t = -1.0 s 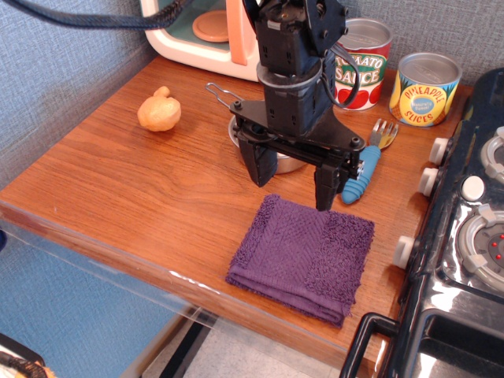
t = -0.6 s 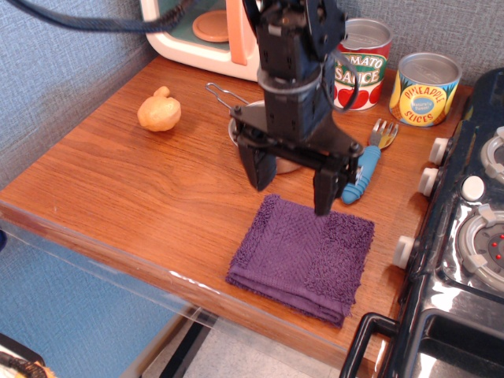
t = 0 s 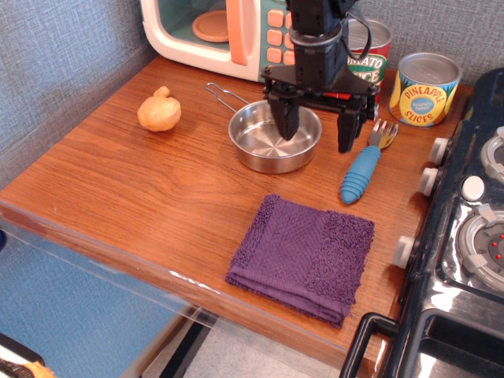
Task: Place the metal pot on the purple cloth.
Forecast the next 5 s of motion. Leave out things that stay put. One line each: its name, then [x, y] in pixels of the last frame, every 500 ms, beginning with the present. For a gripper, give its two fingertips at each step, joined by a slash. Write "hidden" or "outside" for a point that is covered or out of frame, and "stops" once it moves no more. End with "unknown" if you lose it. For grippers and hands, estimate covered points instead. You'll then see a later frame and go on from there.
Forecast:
metal pot with wire handle: [273, 135] [274, 135] [274, 135] [275, 135] [270, 134] [292, 116] [294, 178] [297, 200] [289, 228] [288, 239] [292, 245]
black robot gripper: [287, 139]/[345, 152] [290, 142]/[339, 156] [289, 158]/[328, 174] [305, 159]/[319, 167] [303, 150]/[316, 157] [335, 140]/[348, 146] [338, 213]/[353, 221] [341, 238]/[356, 246] [328, 269]/[343, 277] [320, 276]/[340, 288] [303, 261]/[354, 288]

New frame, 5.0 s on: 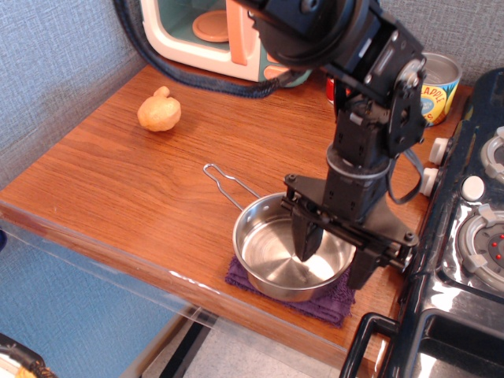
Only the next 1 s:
black robot gripper: [303, 261]/[354, 288] [283, 201]/[351, 226] [227, 167]/[291, 183]

